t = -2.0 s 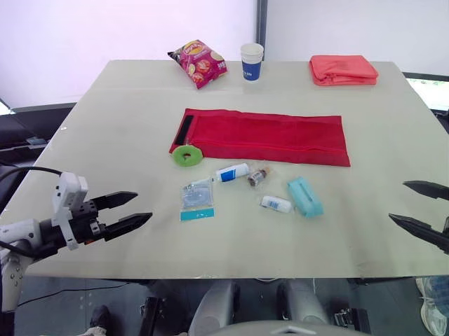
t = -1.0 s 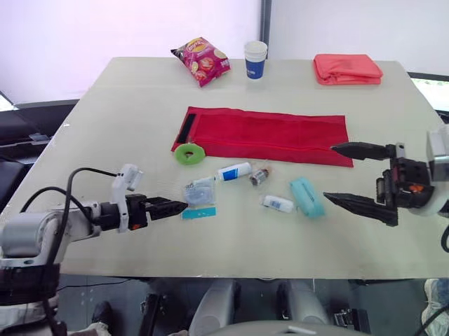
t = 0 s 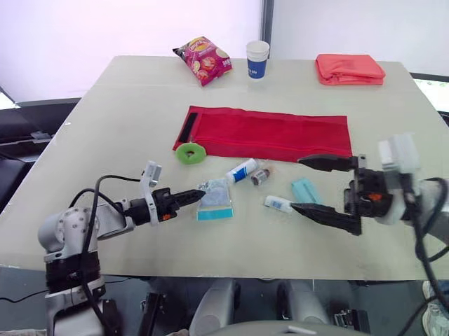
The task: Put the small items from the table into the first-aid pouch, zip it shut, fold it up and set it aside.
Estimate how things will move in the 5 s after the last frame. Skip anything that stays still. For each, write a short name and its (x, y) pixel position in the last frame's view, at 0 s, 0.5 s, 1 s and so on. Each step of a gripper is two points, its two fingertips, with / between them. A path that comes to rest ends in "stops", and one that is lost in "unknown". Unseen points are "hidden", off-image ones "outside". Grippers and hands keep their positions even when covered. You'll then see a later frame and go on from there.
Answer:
red first-aid pouch: (265, 135) (262, 136) (260, 135) (258, 135) (256, 134) (252, 132) (253, 132) (261, 134) (262, 133) (255, 131) (245, 130)
clear packet with blue strip: (214, 200) (212, 165) (233, 147) (241, 139) (267, 146) (269, 144) (269, 148) (237, 157) (223, 163) stops
blue and white tube: (242, 171) (240, 171) (236, 172) (234, 172) (233, 172) (230, 172) (231, 171) (231, 174) (232, 178) stops
small brown vial in plastic wrap: (261, 176) (260, 176) (258, 176) (256, 176) (255, 176) (252, 176) (253, 175) hidden hidden hidden hidden
white bandage roll: (279, 204) (278, 204) (276, 204) (275, 204) (273, 203) (272, 203) (272, 202) (268, 202) stops
green ring zipper pull: (191, 153) (188, 153) (186, 154) (184, 154) (183, 155) (178, 153) (178, 155) (190, 170) (198, 181) (201, 184) (200, 188)
left gripper: (206, 192)/(205, 193) (199, 160)/(198, 161) (221, 143)/(220, 145) (230, 137)/(229, 139) (169, 134)/(191, 148) (185, 126)/(197, 140) (195, 139)/(199, 141) (206, 146)/(207, 149) (212, 151)/(212, 154) (214, 153)/(213, 156) (212, 157)/(211, 159)
right gripper: (297, 160)/(289, 204) (273, 174)/(256, 189) (247, 148)/(242, 154) (238, 139)/(238, 141) (262, 146)/(262, 148) (263, 144)/(264, 146) (264, 149)/(264, 151) (232, 156)/(232, 158) (218, 161)/(218, 163) (220, 159)/(220, 161) (216, 159)/(216, 161)

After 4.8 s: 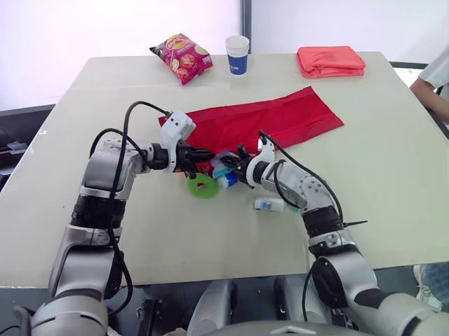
red first-aid pouch: (252, 130) (234, 131) (236, 131) (238, 131) (239, 131) (238, 130) (236, 130) (231, 130) (227, 129) (228, 127) (223, 131)
clear packet with blue strip: (224, 163) (215, 165) (216, 166) (216, 168) (216, 169) (211, 166) (203, 161) (197, 157) (195, 153) (197, 150) (192, 155)
green ring zipper pull: (202, 186) (198, 192) (198, 193) (198, 193) (199, 193) (199, 192) (197, 192) (196, 192) (197, 191) (203, 189) (195, 193)
left gripper: (215, 154)/(215, 156) (207, 161)/(206, 163) (207, 161)/(207, 163) (207, 160)/(207, 163) (208, 160)/(207, 162) (208, 160)/(207, 162) (206, 159)/(206, 161) (203, 159)/(203, 161) (202, 159)/(202, 161) (206, 155)/(206, 158) (195, 162)/(195, 165)
right gripper: (220, 158)/(220, 160) (209, 160)/(209, 162) (216, 162)/(212, 167) (222, 164)/(214, 171) (223, 166)/(216, 174) (212, 165)/(209, 171) (203, 162)/(202, 167) (202, 160)/(202, 165) (203, 159)/(202, 163) (199, 155)/(198, 160) (222, 131)/(211, 155)

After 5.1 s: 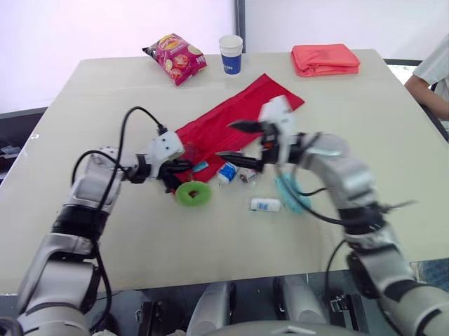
red first-aid pouch: (222, 132) (208, 137) (211, 137) (213, 137) (214, 137) (214, 137) (228, 137) (242, 139) (250, 140) stops
clear packet with blue strip: (190, 157) (152, 150) (154, 150) (156, 150) (157, 150) (158, 150) (168, 149) (179, 146) (186, 141) (187, 139) hidden
blue and white tube: (229, 170) (232, 166) (234, 165) (234, 165) (235, 165) (235, 165) (241, 167) (243, 170) (240, 172) (235, 169) (234, 168)
small brown vial in plastic wrap: (250, 174) (256, 172) (258, 172) (259, 172) (259, 172) (260, 172) (262, 172) (265, 173) (266, 174) (264, 174) (262, 174)
white bandage roll: (265, 204) (269, 204) (271, 204) (272, 204) stops
green ring zipper pull: (194, 194) (142, 186) (143, 185) (145, 184) (146, 184) (146, 184) (155, 182) (163, 177) (168, 171) stops
left gripper: (192, 164)/(192, 167) (151, 149)/(157, 159) (150, 140)/(166, 160) (151, 136)/(173, 160) (188, 125)/(207, 148) (207, 122)/(216, 145) (220, 123)/(219, 148) (233, 126)/(226, 149) (238, 127)/(232, 149) (241, 124)/(244, 145) (229, 132)/(236, 148)
right gripper: (227, 125)/(214, 153) (300, 121)/(283, 158) (295, 122)/(278, 159) (295, 123)/(276, 160) (299, 123)/(280, 161) (305, 125)/(285, 162) (312, 128)/(291, 165) (317, 133)/(296, 169) (319, 138)/(297, 174) (312, 144)/(293, 178) (308, 138)/(290, 174)

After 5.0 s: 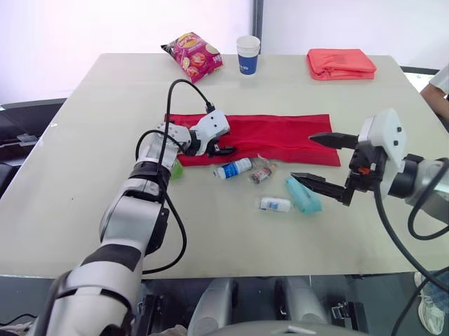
blue and white tube: (234, 168) (234, 168) (233, 169) (232, 170) (231, 166) (244, 155) (251, 149) stops
white bandage roll: (275, 204) (275, 204) (274, 204) (274, 204) (272, 204) (271, 204) (269, 203) (266, 204) stops
green ring zipper pull: (168, 169) (167, 169) (170, 172) (171, 171) (170, 172) (170, 173) (172, 175) (173, 179) (172, 182) stops
left gripper: (229, 132)/(236, 148) (234, 141)/(236, 145) (237, 139)/(238, 142) (238, 136)/(239, 139) (237, 137)/(238, 140) (237, 138)/(238, 141) (241, 139)/(241, 142) (242, 142)/(243, 145) (237, 144)/(238, 147) stops
right gripper: (308, 138)/(290, 174) (309, 138)/(289, 174) (283, 143)/(269, 178) (244, 152)/(236, 183) (234, 157)/(232, 174) (249, 149)/(244, 161) (254, 144)/(249, 153) (246, 139)/(243, 146) (248, 142)/(243, 149) (247, 144)/(242, 153) (241, 142)/(238, 150)

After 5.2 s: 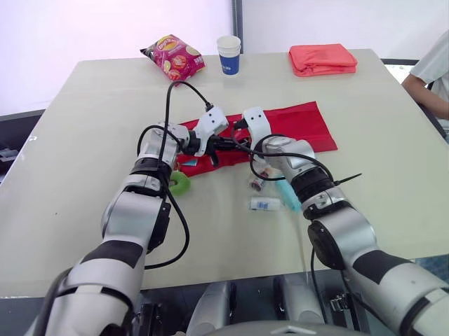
blue and white tube: (248, 145) (249, 145) (250, 147) (247, 145) (248, 137) (247, 131) (242, 130) stops
right gripper: (238, 140)/(235, 147) (247, 139)/(237, 152) (257, 139)/(239, 160) (257, 142)/(250, 157) (255, 138)/(251, 148) (247, 136)/(245, 143) (239, 138)/(236, 144) (238, 137)/(235, 142) (236, 141)/(234, 146) (239, 147)/(235, 152) (244, 143)/(237, 148)

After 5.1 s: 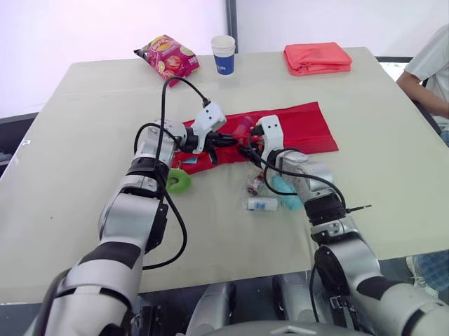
red first-aid pouch: (248, 136) (246, 136) (245, 136) (246, 137) (250, 140) (257, 141) stops
clear packet with blue strip: (184, 146) (184, 148) (183, 149) (185, 147) (187, 144) (194, 146) (197, 146) (198, 147) (200, 148) (201, 150) (200, 155)
blue and white tube: (242, 129) (240, 129) (237, 129) (239, 127) (244, 129) (250, 130) (255, 131) (255, 131) (255, 131) (254, 132) (250, 134)
small brown vial in plastic wrap: (256, 183) (255, 184) (255, 185) (258, 183) (269, 183) (270, 183) (270, 183) (268, 183) (266, 183) (263, 183) (262, 183)
white bandage roll: (262, 204) (261, 204) (261, 204) (262, 204) (274, 204) (274, 204) (274, 204) (274, 182) (273, 160) (271, 141) (266, 137)
green ring zipper pull: (176, 181) (176, 182) (176, 185) (178, 183) (179, 176) (184, 178) (187, 180) (189, 181) (190, 181) (191, 184) (193, 192)
left gripper: (237, 140)/(238, 142) (236, 142)/(237, 144) (235, 144)/(236, 146) (236, 143)/(237, 145) (239, 143)/(240, 145) (246, 144)/(247, 146) (250, 144)/(251, 146) (252, 144)/(252, 147) (253, 145)/(254, 147) (254, 145)/(254, 148) (253, 148)/(253, 150)
right gripper: (245, 142)/(237, 148) (242, 140)/(237, 145) (236, 141)/(233, 146) (273, 137)/(256, 160) (366, 158)/(347, 195) (325, 189)/(314, 229) (280, 190)/(272, 222) (278, 172)/(268, 194) (276, 153)/(264, 165) (273, 138)/(261, 145) (267, 138)/(258, 153)

